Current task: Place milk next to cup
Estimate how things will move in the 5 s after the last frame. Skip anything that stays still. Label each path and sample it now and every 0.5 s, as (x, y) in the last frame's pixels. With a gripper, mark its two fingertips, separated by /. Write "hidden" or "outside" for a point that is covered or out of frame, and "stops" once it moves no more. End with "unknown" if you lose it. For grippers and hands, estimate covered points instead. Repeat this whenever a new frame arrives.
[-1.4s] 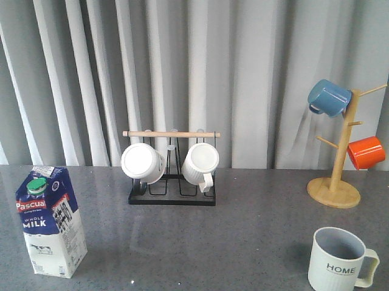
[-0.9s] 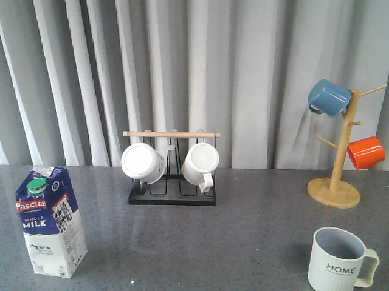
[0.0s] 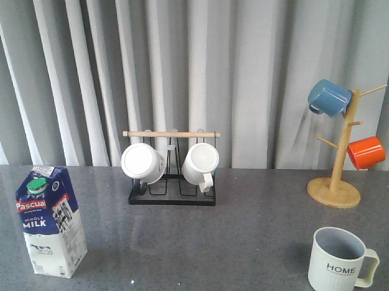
robot's right gripper: outside outside outside outside outside (382, 282)/outside outside outside outside (372, 290)/outside (379, 283)/outside

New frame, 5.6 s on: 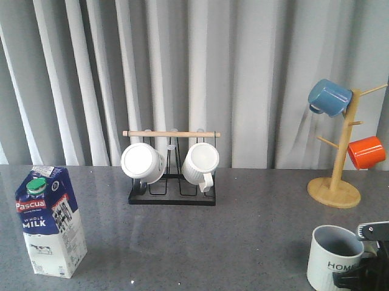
white HOME mug: (340, 259) (265, 245) (231, 259) (230, 263) (228, 267) stops
robot's left gripper: outside outside outside outside outside outside outside outside outside outside/(14, 130) outside/(33, 155)
robot's right gripper: (360, 270)/(366, 269) (263, 227)/(264, 227) (251, 263)/(252, 263) (248, 279)/(267, 274) (271, 284)/(294, 278) outside outside stops

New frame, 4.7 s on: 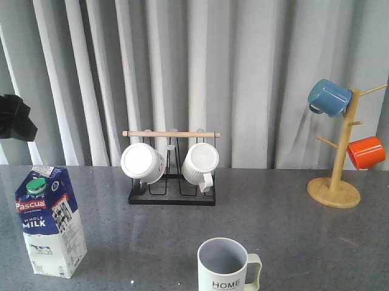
blue and white milk carton: (52, 222) (52, 222) (52, 222) (52, 222) (64, 209) (97, 171) (143, 173) (162, 210) (166, 218) (168, 219) (170, 225)
robot's left gripper: outside/(25, 134) (3, 160)/(38, 163) (15, 177)/(48, 179) (25, 192)/(56, 195) (35, 201)/(54, 203) (78, 149)/(94, 147) (129, 152)/(145, 153) (151, 190)/(166, 192) (155, 196)/(170, 198) (155, 196)/(171, 198) (152, 195)/(176, 197)

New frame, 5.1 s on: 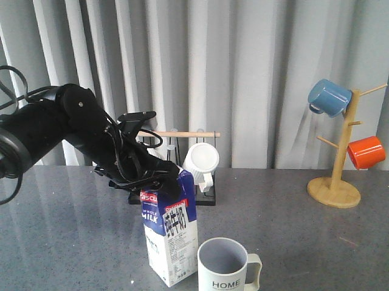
robot's left gripper: (152, 194)/(176, 196) (141, 154)/(167, 154) (48, 54)/(49, 54) outside outside outside outside outside outside outside outside

